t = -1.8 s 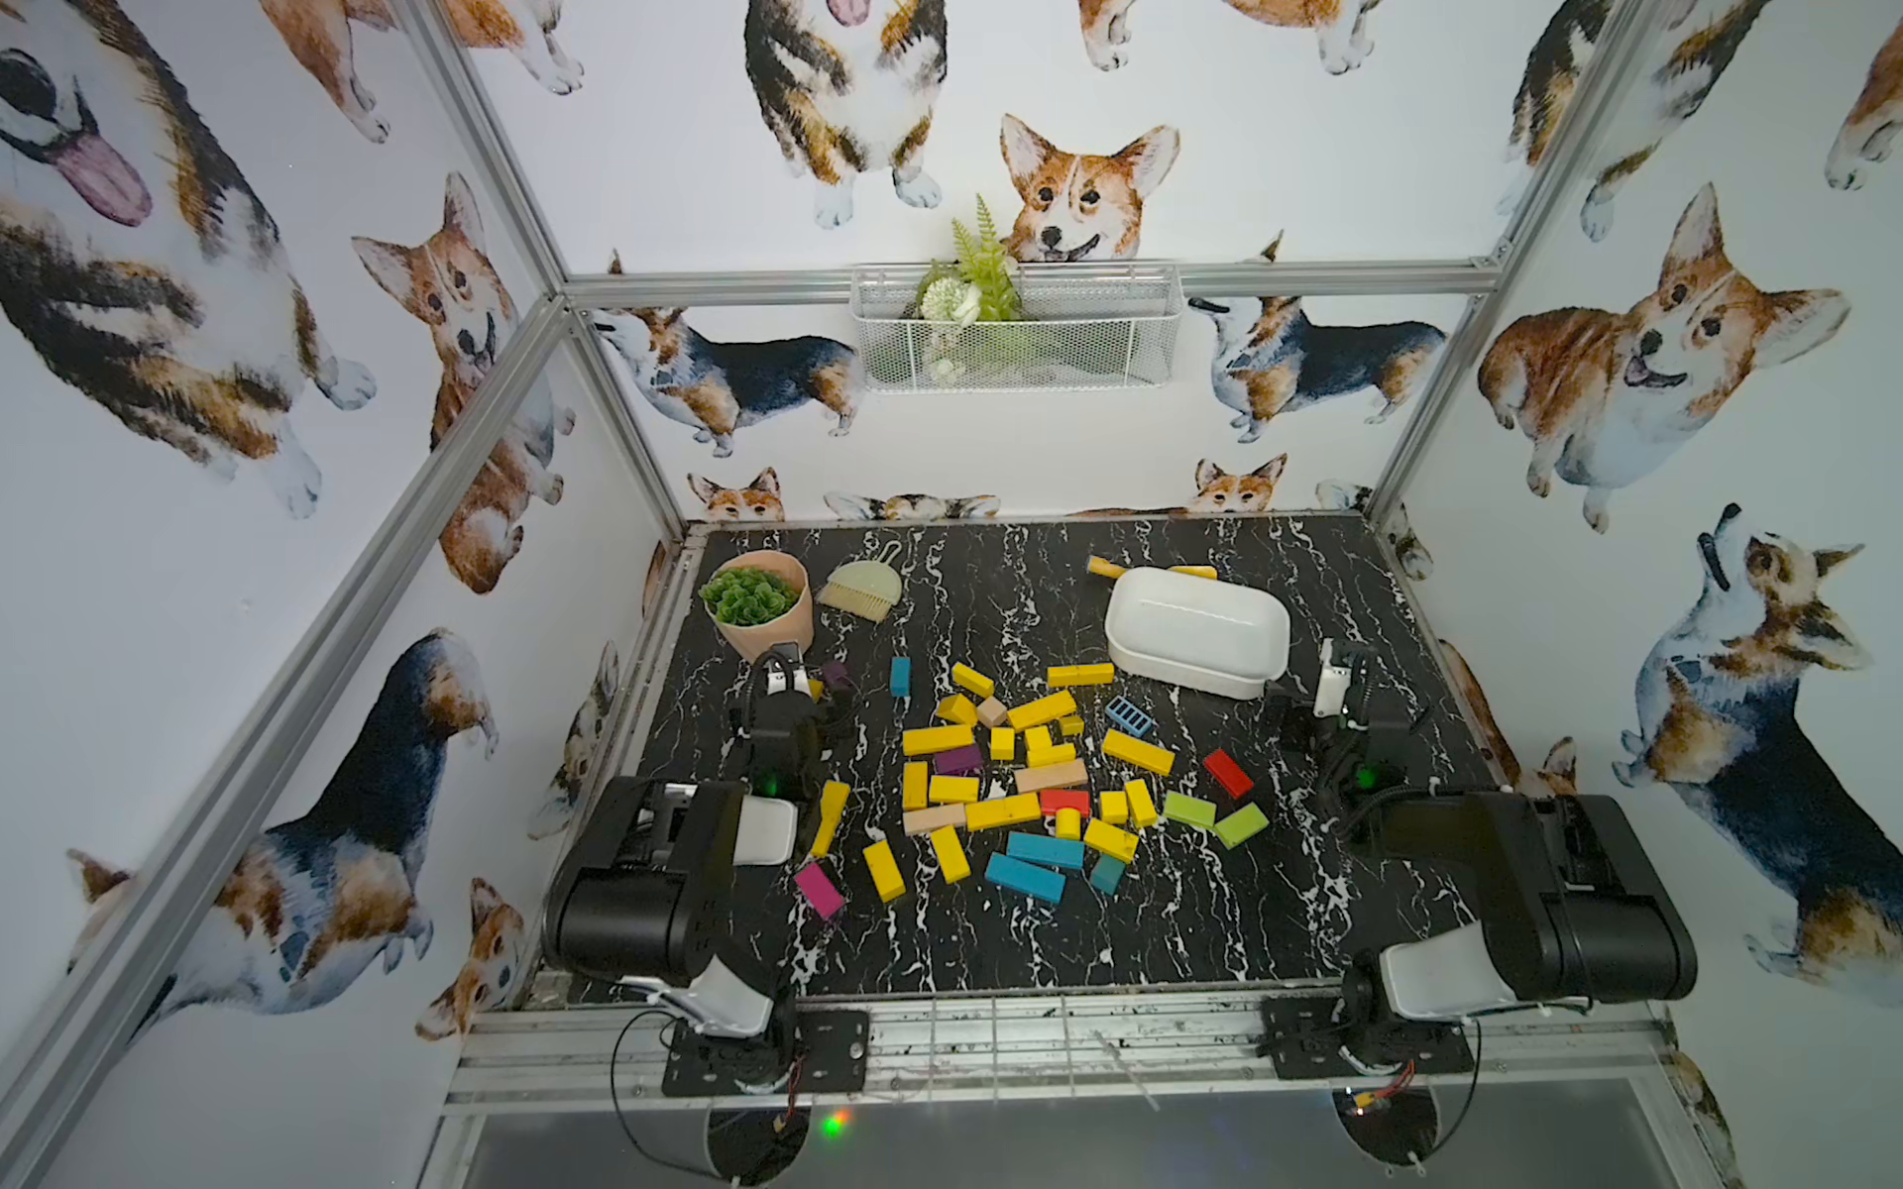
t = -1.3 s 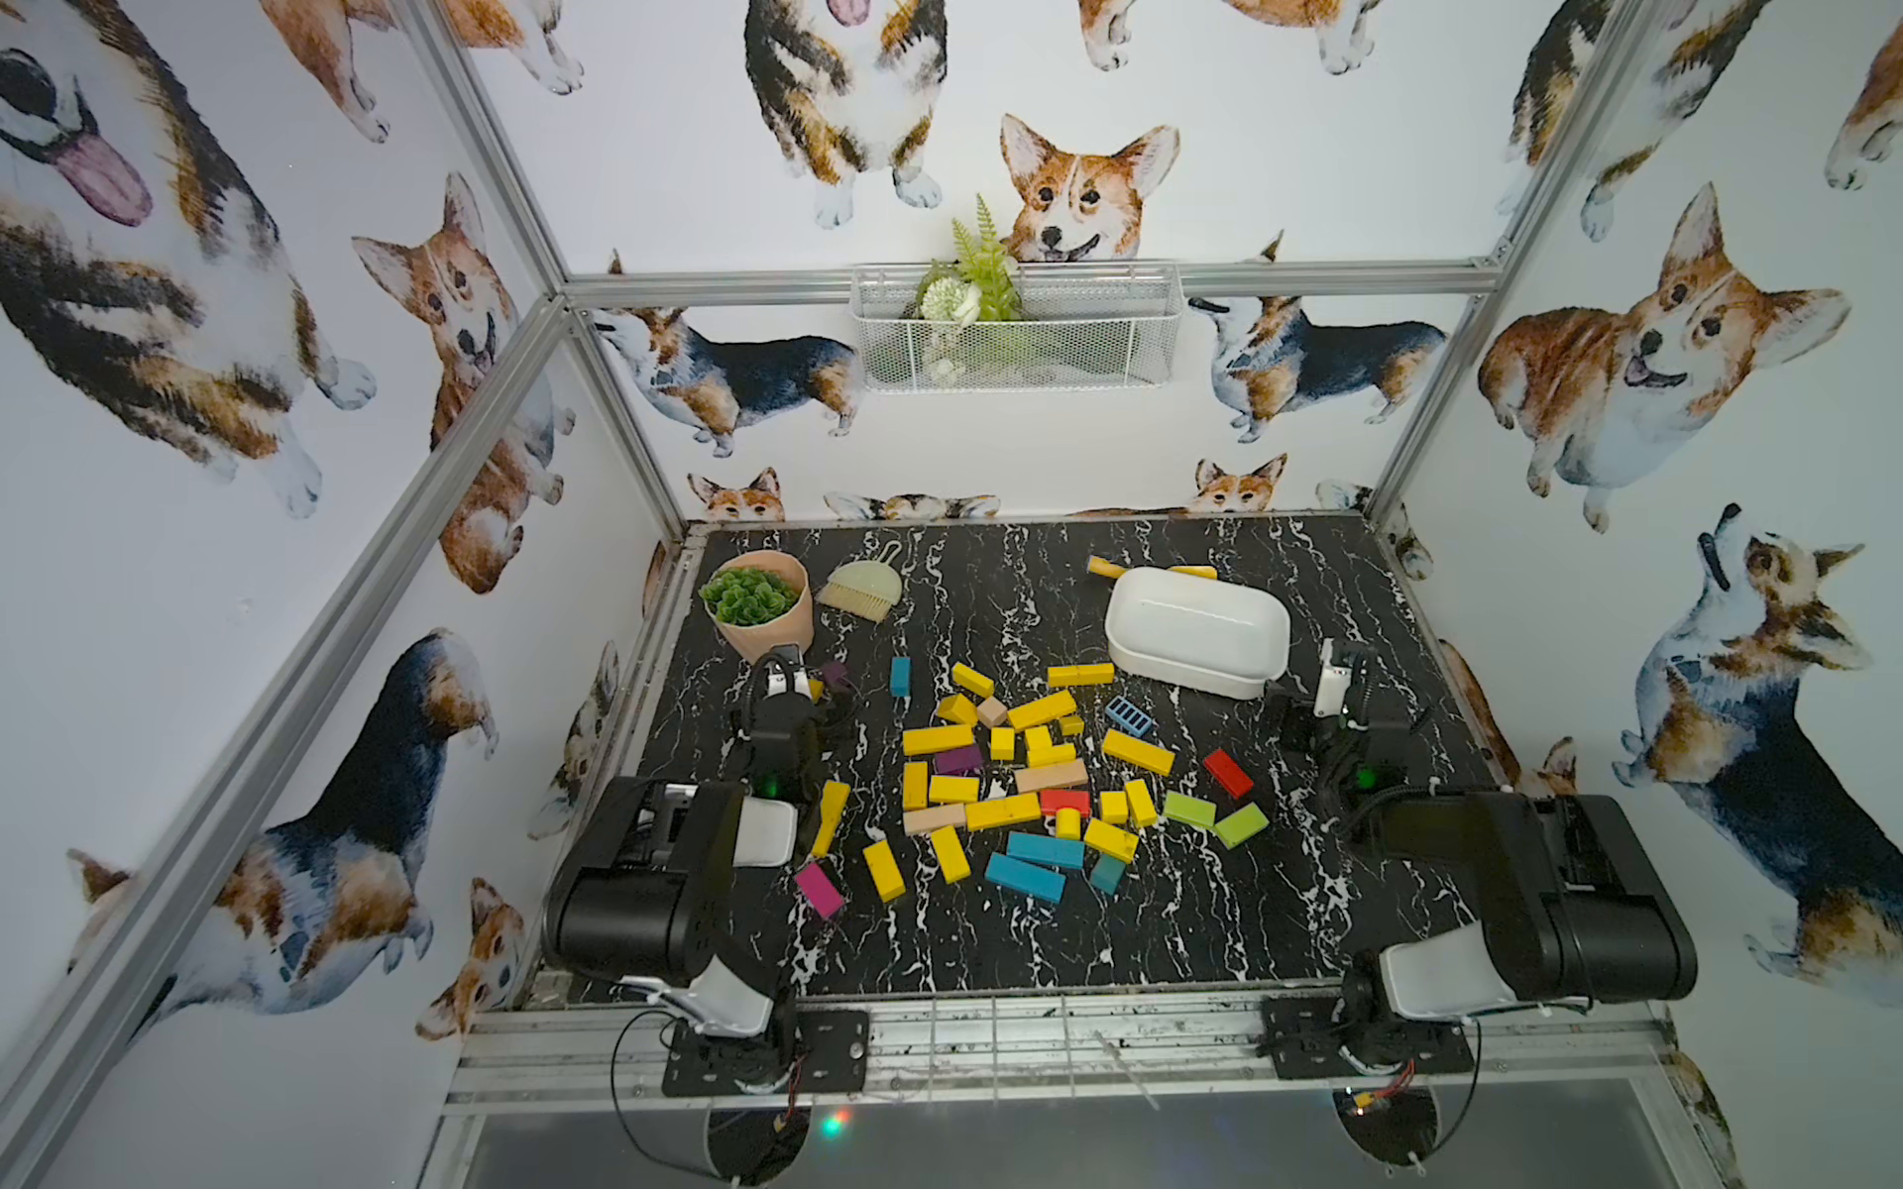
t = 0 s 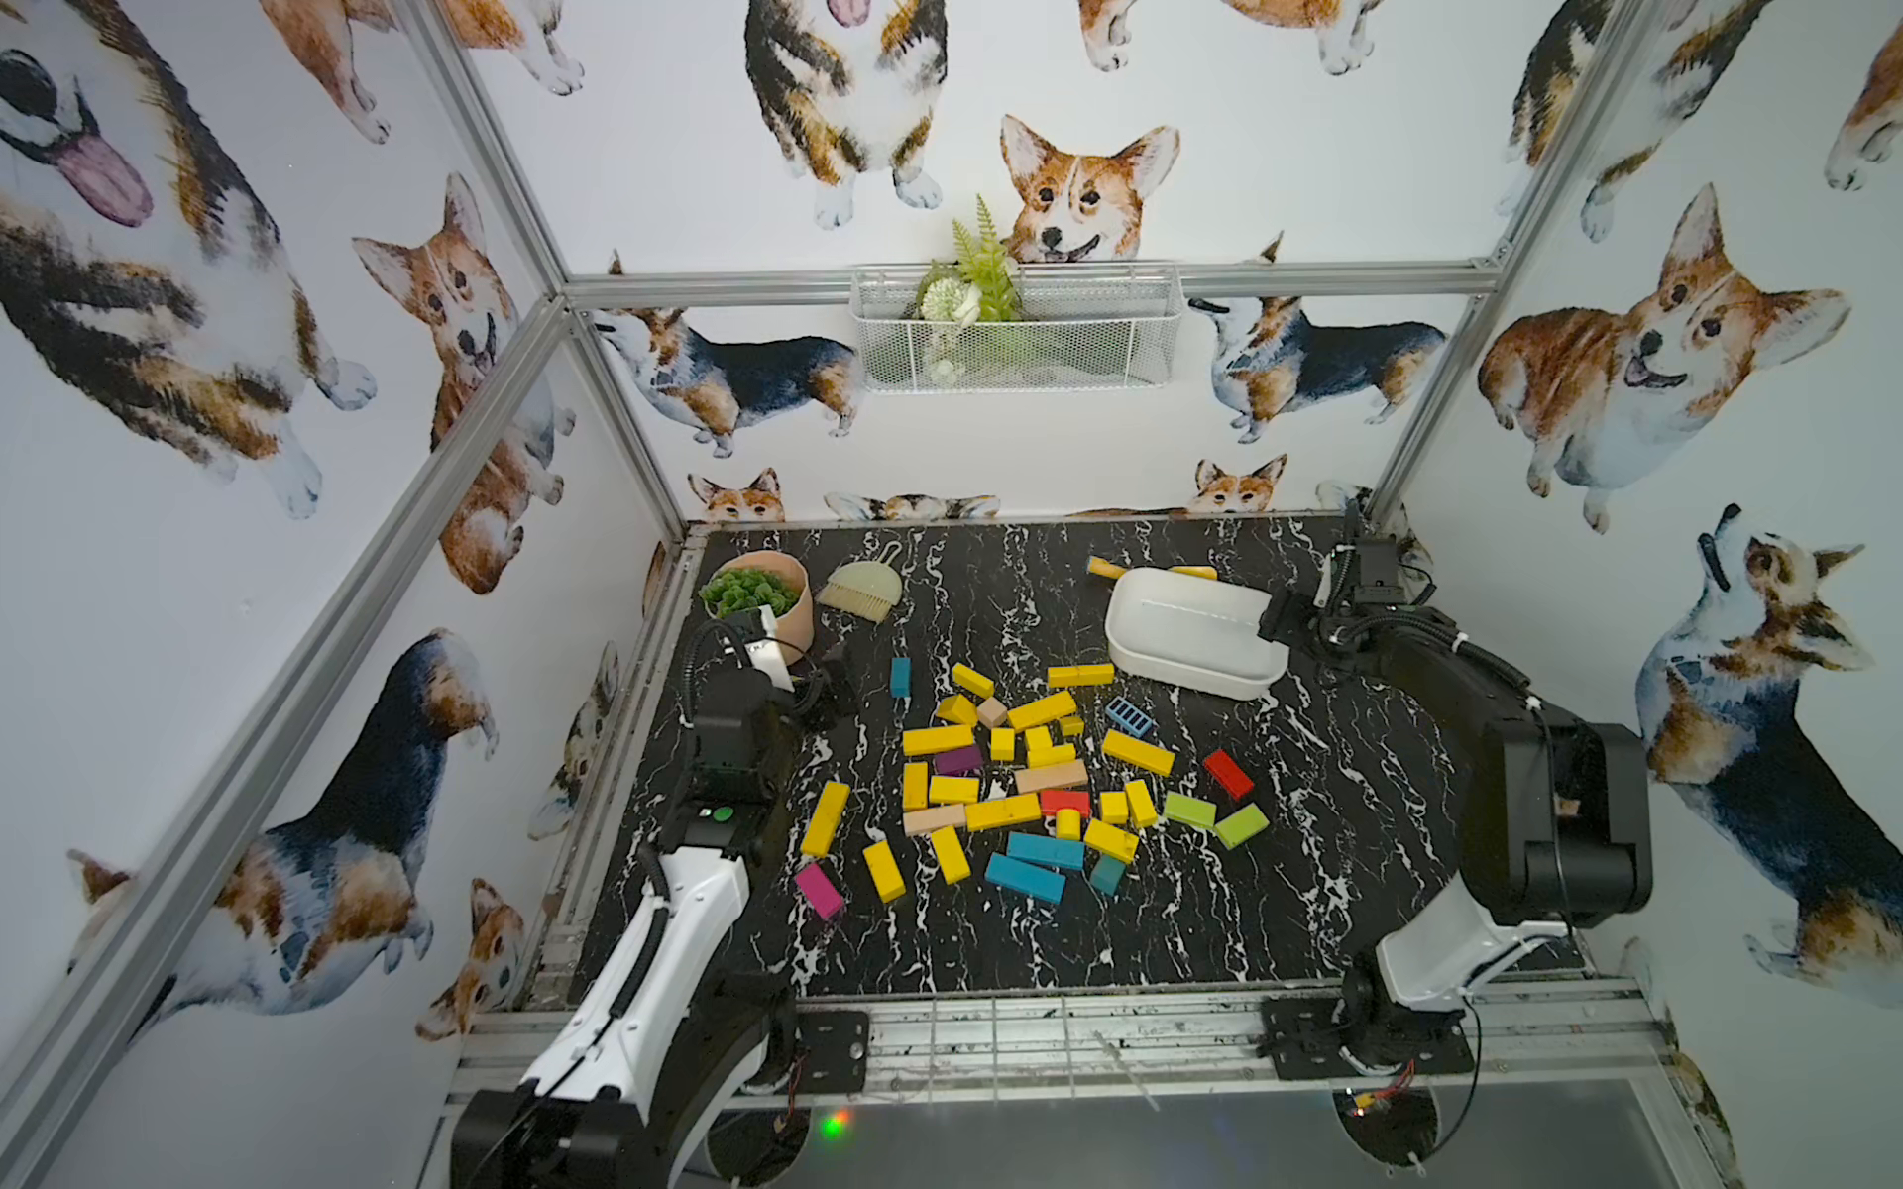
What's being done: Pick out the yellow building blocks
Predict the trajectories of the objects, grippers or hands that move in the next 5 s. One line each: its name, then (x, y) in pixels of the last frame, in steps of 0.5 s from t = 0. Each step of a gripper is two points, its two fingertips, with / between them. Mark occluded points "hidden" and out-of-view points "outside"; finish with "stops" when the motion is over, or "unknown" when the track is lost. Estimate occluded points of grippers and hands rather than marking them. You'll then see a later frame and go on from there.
white tray: (1198, 633) (1198, 633) (1171, 630) (1160, 633) (1157, 633) (1148, 636) (1100, 651) stops
long yellow block: (1079, 675) (1079, 675) (1079, 675) (1079, 675) (1073, 755) stops
left gripper: (818, 678)/(847, 690) (806, 693)/(836, 704) (803, 693)/(833, 704) (827, 696)/(856, 707) (913, 690)/(943, 704) (922, 690)/(955, 702) (937, 702)/(969, 710) (932, 785)/(969, 789) (928, 868)/(969, 868) (936, 857)/(975, 860) (939, 848)/(972, 851)
right gripper: (1261, 630)/(1288, 639) (1264, 633)/(1288, 642) (1234, 645)/(1255, 651) (1219, 660)/(1240, 666) (1231, 648)/(1252, 654) (1216, 651)/(1237, 657) (1171, 660)/(1192, 666) (1191, 658)/(1216, 666) (1210, 657)/(1240, 666) stops

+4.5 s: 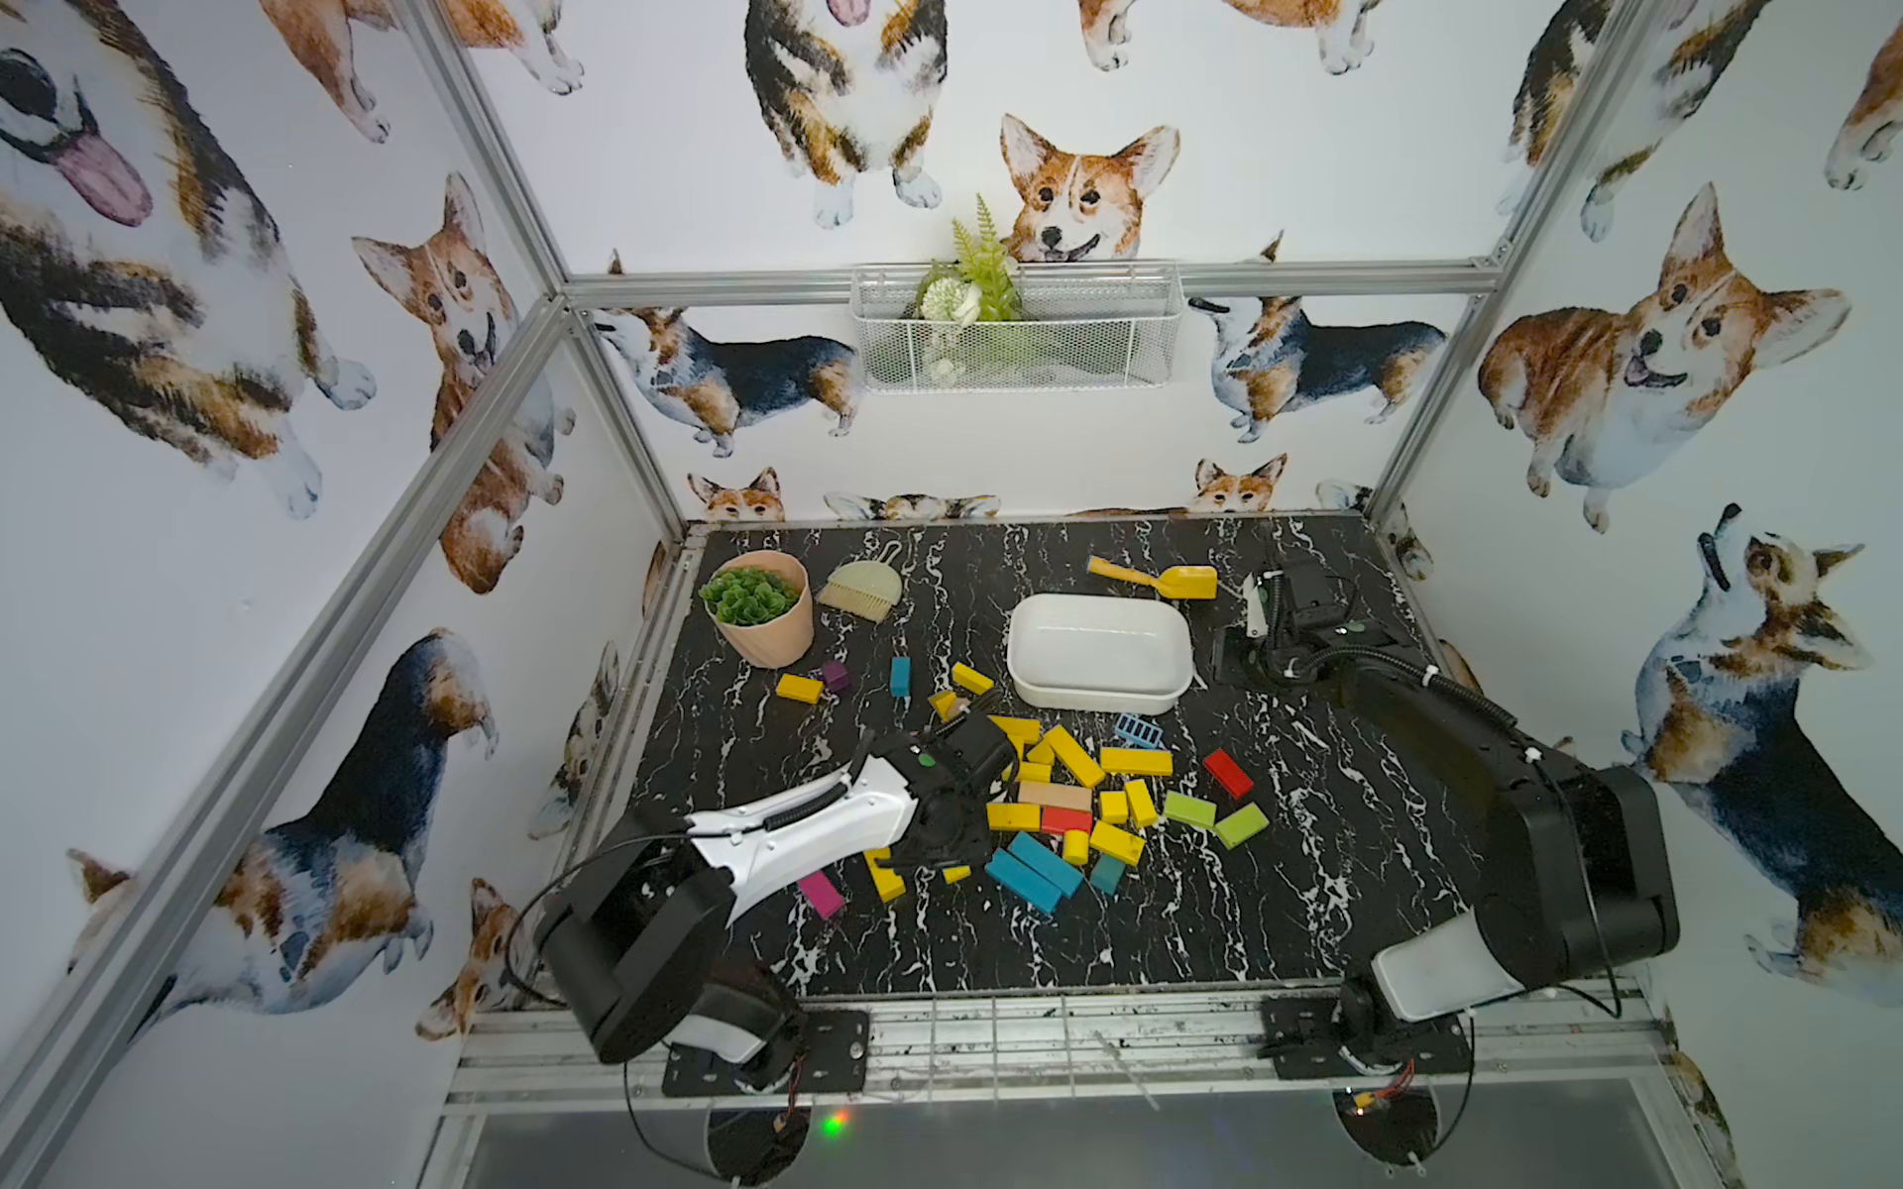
yellow block: (955, 859) (955, 859) hidden hidden (1073, 621) (1056, 647) (1047, 660) (1047, 660) (1047, 660) hidden hidden
left gripper: (937, 856)/(975, 859) (940, 847)/(972, 850) (949, 819)/(982, 822) (965, 782)/(998, 785) (1042, 651)/(1074, 656) (1046, 637)/(1078, 643) (1023, 646)/(1057, 652) (1001, 644)/(1037, 650) (965, 656)/(1003, 663) (910, 700)/(946, 708) (900, 707)/(936, 716)
right gripper: (1219, 660)/(1249, 669) (1222, 666)/(1252, 675) (1222, 666)/(1252, 675) (1222, 667)/(1252, 676) (1234, 678)/(1264, 687) (1238, 683)/(1268, 692) (1200, 694)/(1231, 703) (1144, 711)/(1178, 719) (1091, 734)/(1127, 736) (1061, 769)/(1094, 751) (1063, 771)/(1093, 754)

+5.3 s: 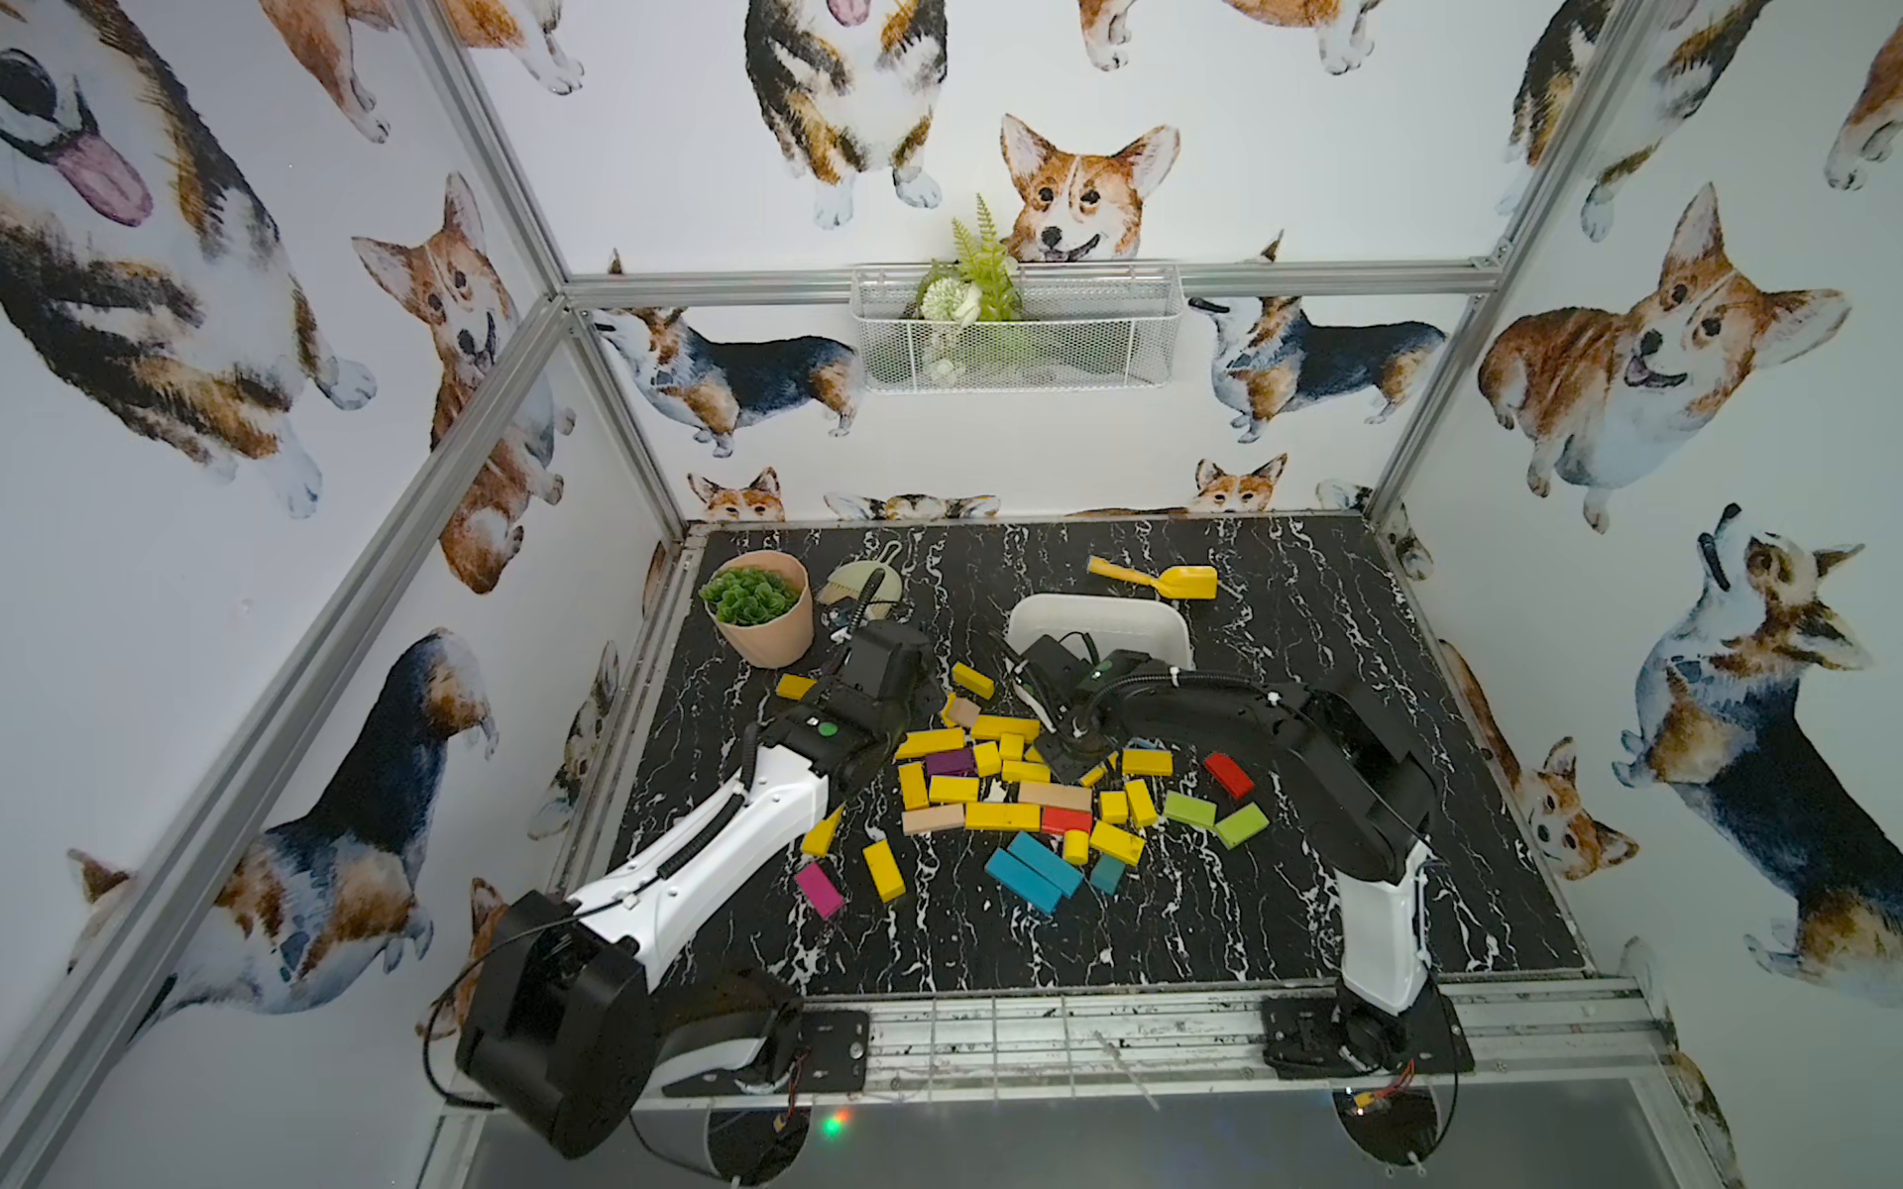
long yellow block: (1082, 761) (1065, 690) (1074, 650) (1091, 660) stops
left gripper: (895, 707)/(931, 716) (886, 704)/(922, 713) (870, 721)/(906, 730) (856, 734)/(892, 743) (868, 728)/(904, 737) (865, 740)/(901, 749) (839, 771)/(875, 776) (821, 789)/(856, 791) (822, 791)/(855, 791) (823, 793)/(854, 791) (895, 746)/(926, 746)
right gripper: (1061, 770)/(1091, 752) (1067, 728)/(1097, 716) (1068, 679)/(1098, 674) (1073, 666)/(1106, 666) (1070, 666)/(1112, 666) (1094, 666)/(1133, 669) (1105, 678)/(1144, 681) (1112, 682)/(1150, 685) (1118, 687)/(1157, 690) (1124, 691)/(1163, 694) (1145, 697)/(1183, 701)

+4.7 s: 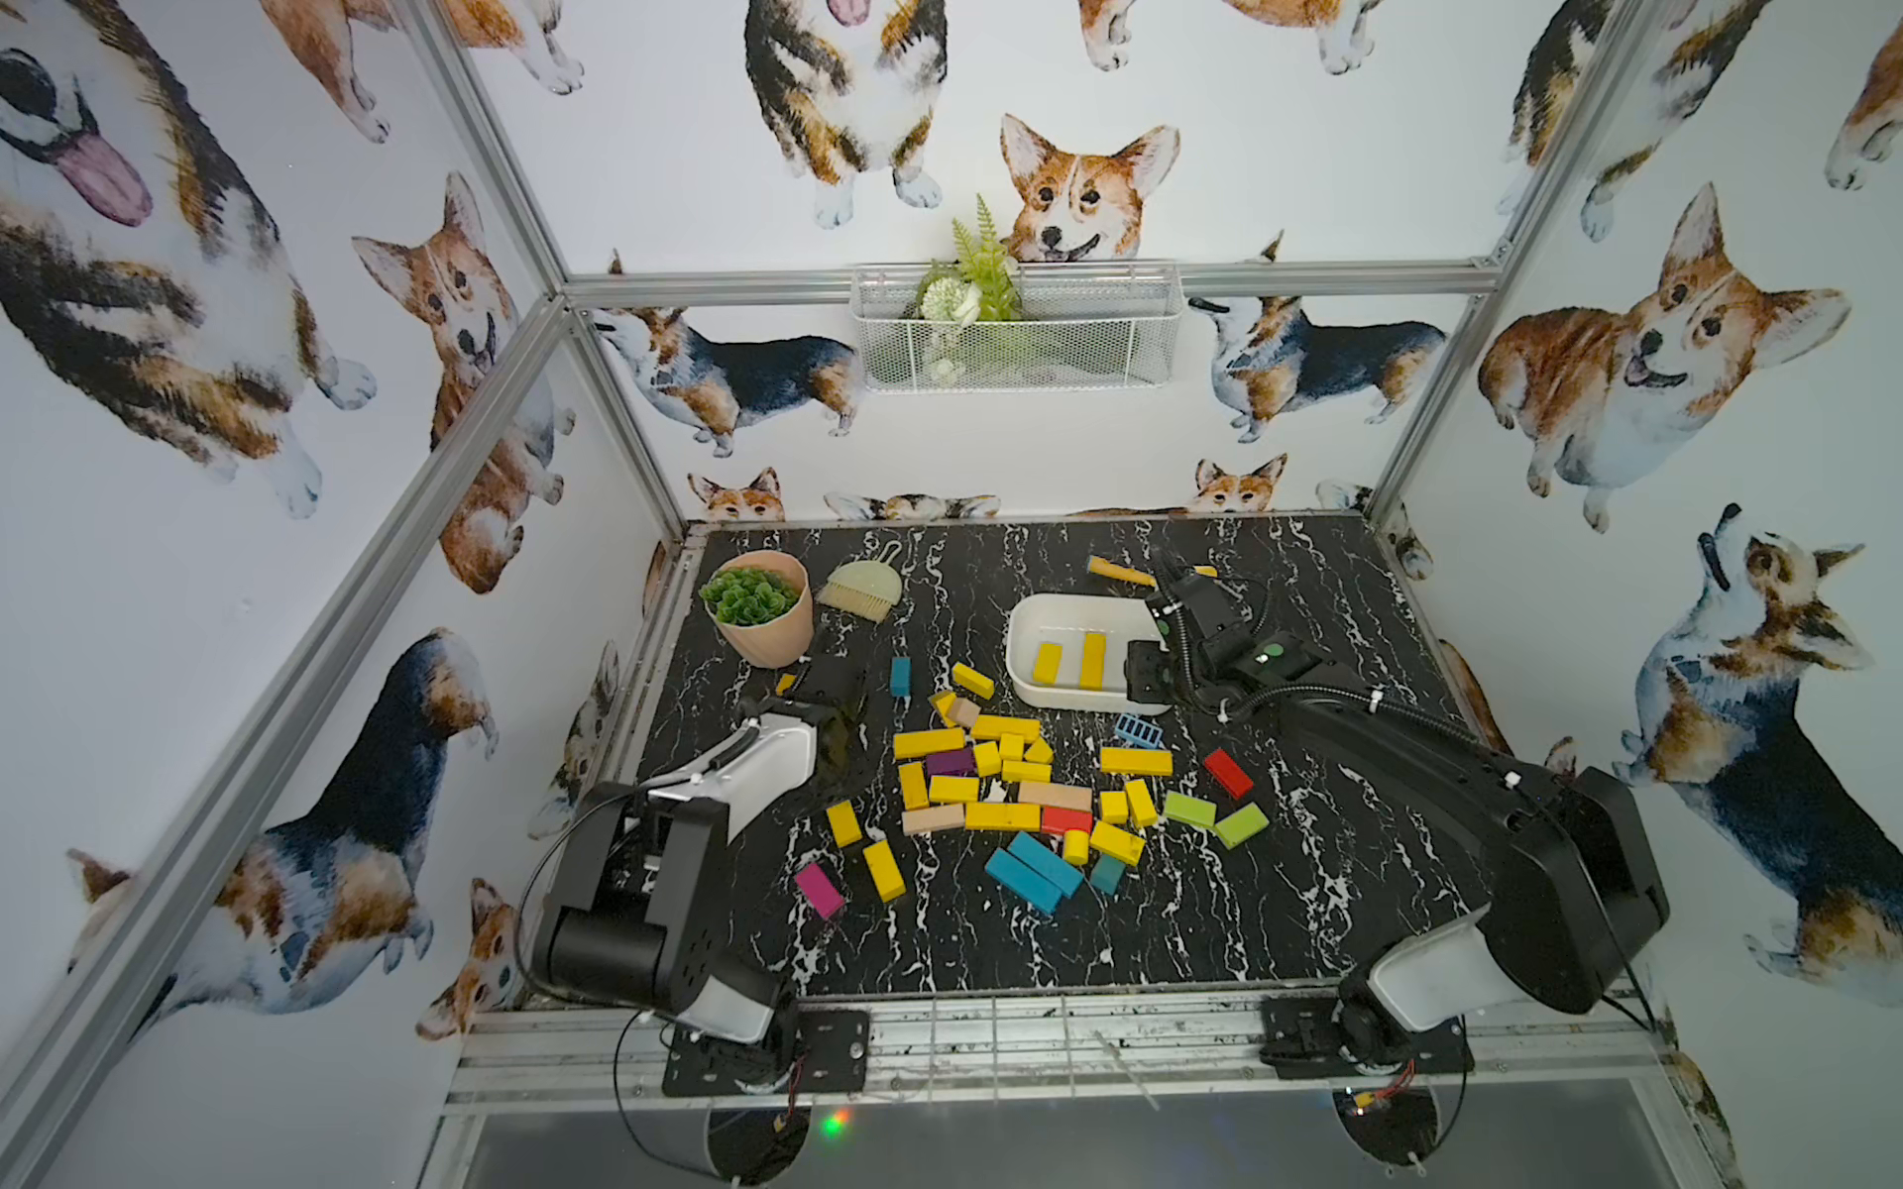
yellow block: (842, 820) hidden hidden (1120, 661) stops
left gripper: (824, 794)/(853, 791) (944, 714)/(975, 715) (1064, 635)/(1096, 640) (1108, 654)/(1138, 655) (1104, 662)/(1144, 665) (1110, 641)/(1150, 644) (1065, 651)/(1103, 655) (1005, 670)/(1044, 675) (969, 681)/(1008, 687) (964, 682)/(1003, 688) (939, 693)/(977, 699)
right gripper: (1127, 693)/(1166, 696) (1158, 700)/(1195, 704) (1188, 707)/(1224, 712) (1198, 718)/(1234, 724) (1194, 715)/(1229, 721) (1202, 721)/(1238, 726) (1177, 749)/(1214, 751) (1144, 783)/(1182, 780) (1125, 803)/(1161, 797) (1128, 784)/(1158, 779) (1130, 704)/(1163, 704)

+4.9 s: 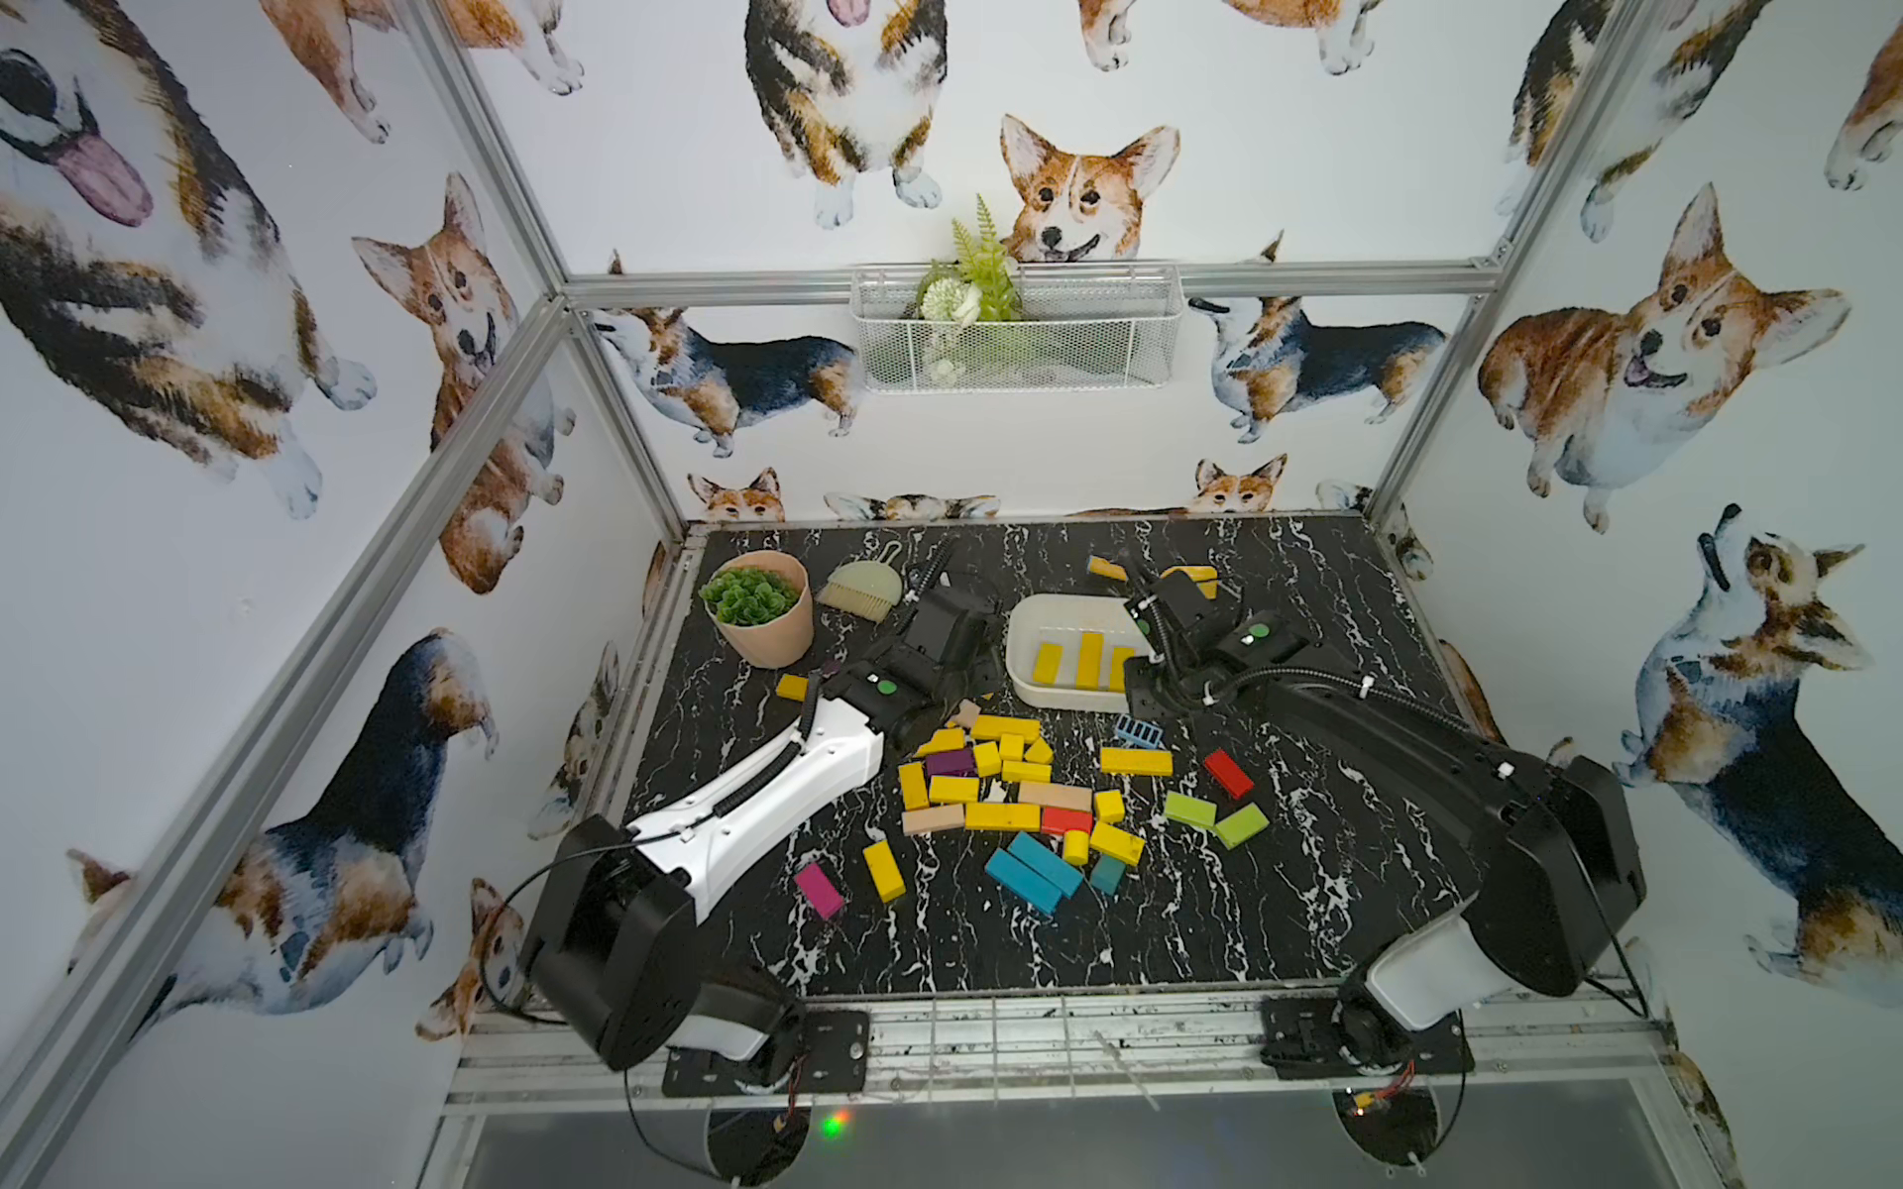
left gripper: (943, 690)/(981, 696) (922, 708)/(961, 714) (902, 726)/(941, 732) (889, 738)/(928, 744) (905, 726)/(943, 732) (915, 717)/(953, 722) (908, 748)/(946, 752) (901, 779)/(940, 782) (899, 787)/(933, 790) (915, 762)/(948, 766) (943, 714)/(976, 720)
right gripper: (1130, 707)/(1163, 707) (1131, 692)/(1164, 692) (1132, 676)/(1165, 676) (1132, 662)/(1166, 662) (1133, 661)/(1174, 665) (1154, 679)/(1192, 684) (1169, 697)/(1206, 703) (1183, 716)/(1219, 722) (1192, 721)/(1228, 727) (1198, 726)/(1234, 732) (1203, 733)/(1239, 739)

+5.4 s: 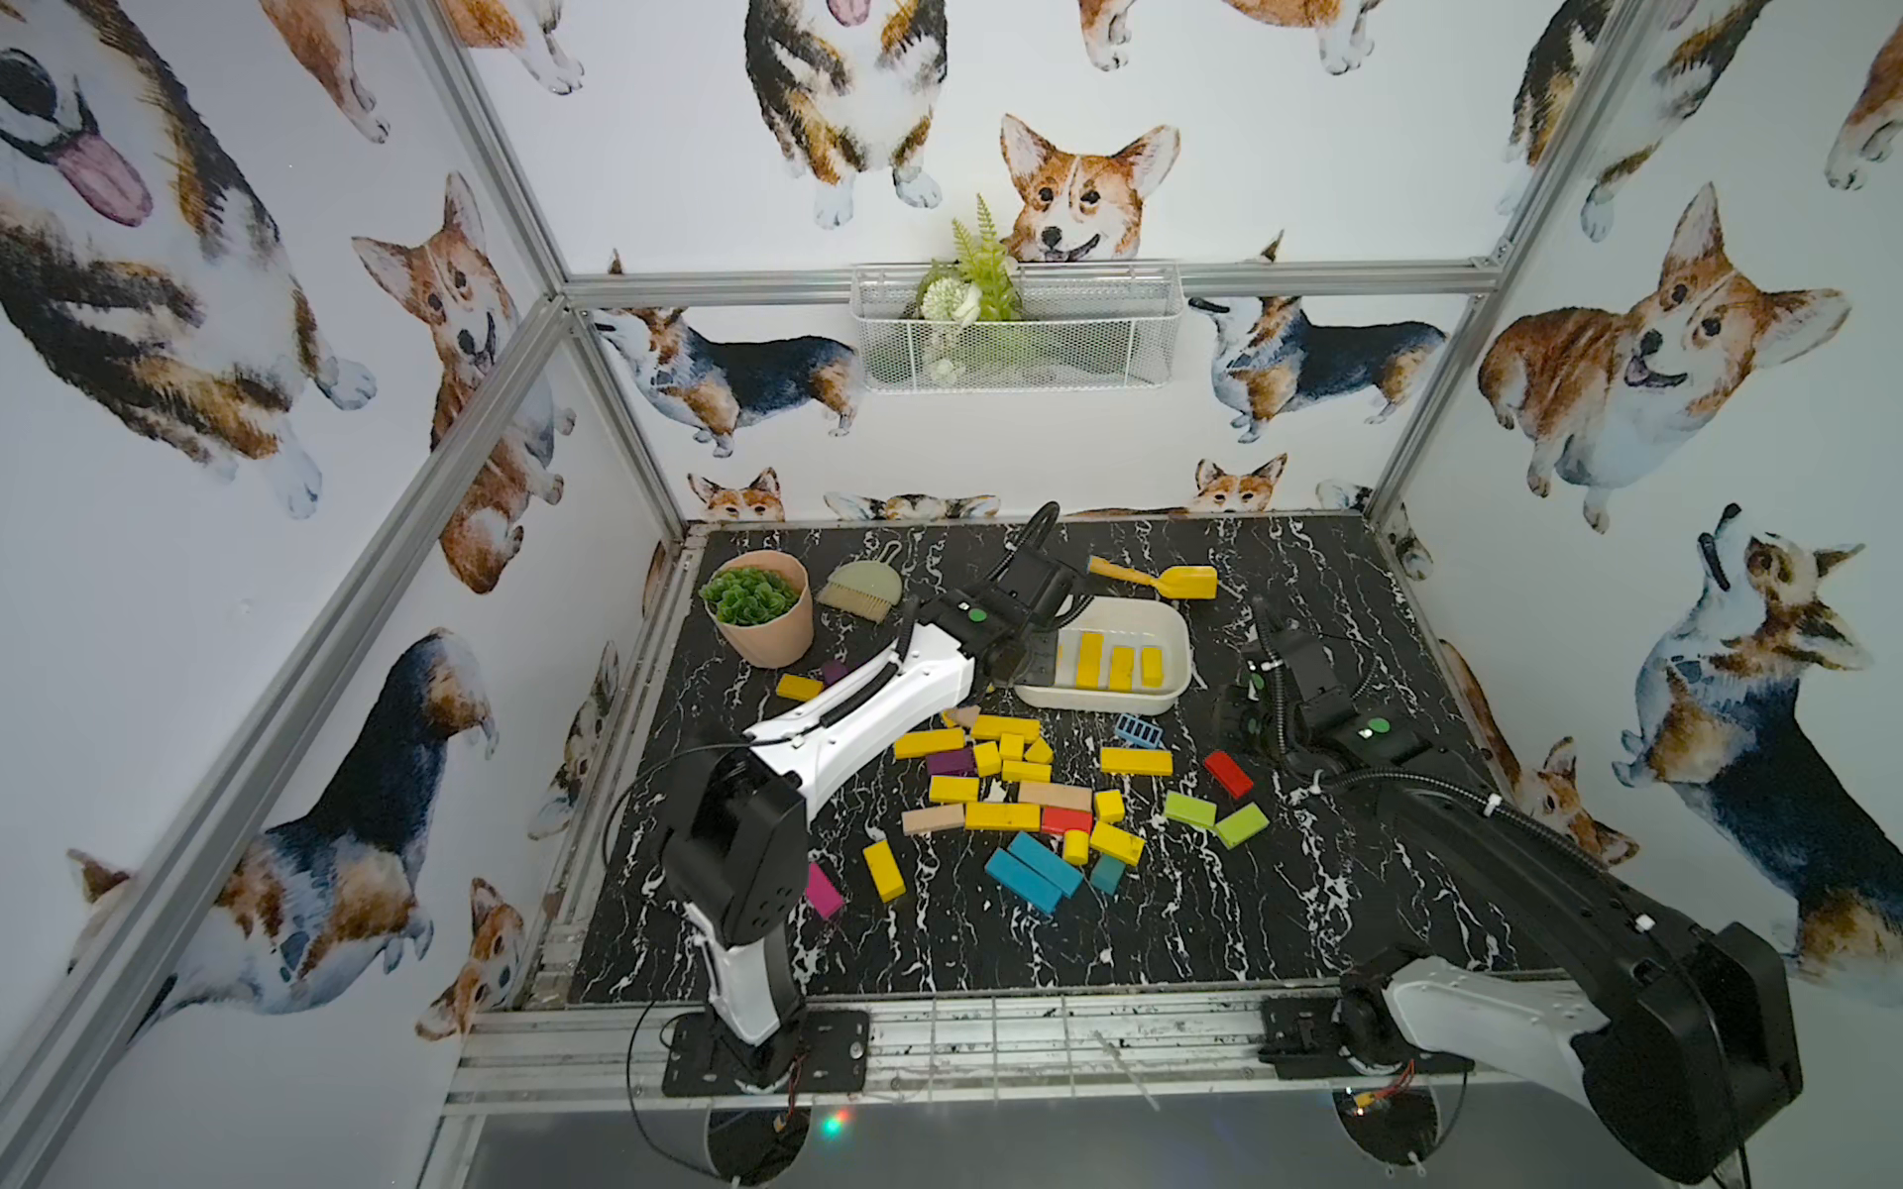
yellow block: (883, 868) (883, 868) (883, 868) (883, 868) (883, 868) (883, 869) (883, 871) (883, 873) hidden hidden (1082, 627)
left gripper: (1014, 675)/(1047, 681) (1069, 651)/(1102, 657) (1035, 654)/(1067, 660) (1027, 659)/(1063, 665) (1003, 667)/(1042, 673) (942, 719)/(980, 724) (912, 781)/(949, 782) (882, 842)/(918, 841) (898, 796)/(932, 793) (993, 678)/(1026, 679) (1070, 618)/(1103, 624)

